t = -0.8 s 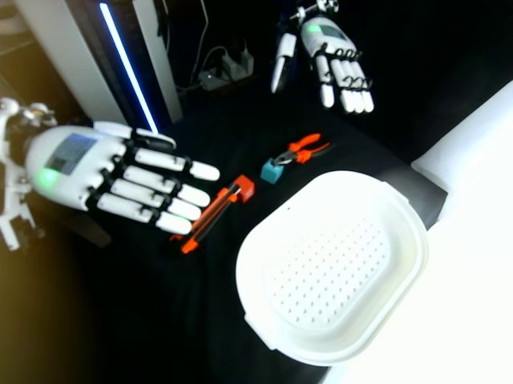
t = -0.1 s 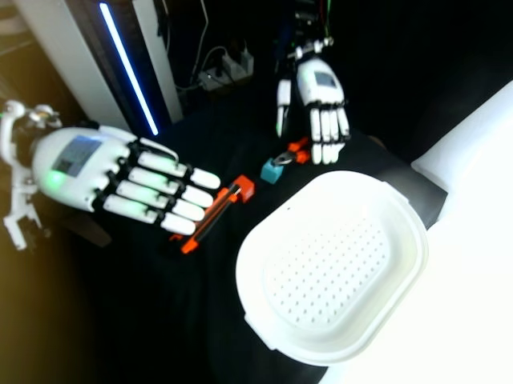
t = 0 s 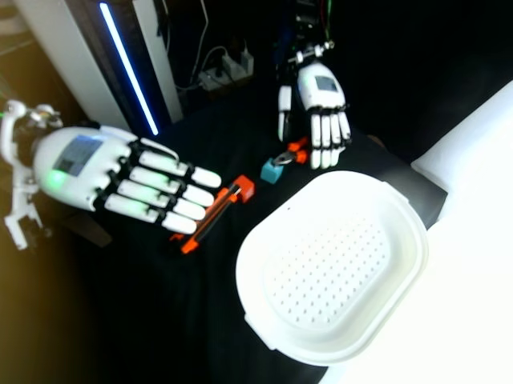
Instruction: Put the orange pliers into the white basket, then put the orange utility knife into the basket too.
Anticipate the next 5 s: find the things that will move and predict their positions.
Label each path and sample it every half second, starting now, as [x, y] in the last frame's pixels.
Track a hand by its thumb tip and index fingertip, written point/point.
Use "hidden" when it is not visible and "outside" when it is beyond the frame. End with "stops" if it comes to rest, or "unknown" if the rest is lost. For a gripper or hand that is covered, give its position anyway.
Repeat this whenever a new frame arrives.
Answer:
orange pliers: [302, 151] [324, 141] [340, 149] [334, 208] [346, 238] [351, 244] stops
orange and black utility knife: [204, 222] [204, 222] [204, 222] [204, 222] [204, 222] [205, 225] [186, 198] [201, 186] [267, 220] [300, 263] [318, 291]
left robot hand: [178, 158]/[220, 182] [179, 161]/[221, 182] [179, 163]/[221, 184] [179, 167]/[220, 187] [182, 180]/[230, 192] [195, 194]/[239, 204] [196, 174]/[239, 186] [226, 163]/[269, 179] [283, 198]/[321, 214] [293, 197]/[342, 209] [258, 154]/[315, 160]
right robot hand: [282, 140]/[314, 168] [306, 150]/[337, 163] [323, 162]/[354, 174] [318, 201]/[353, 225] [311, 161]/[374, 189] [315, 115]/[345, 124] [318, 93]/[327, 92] [318, 88]/[327, 86] [316, 85]/[328, 87] [316, 86]/[337, 93] [314, 75]/[358, 70]

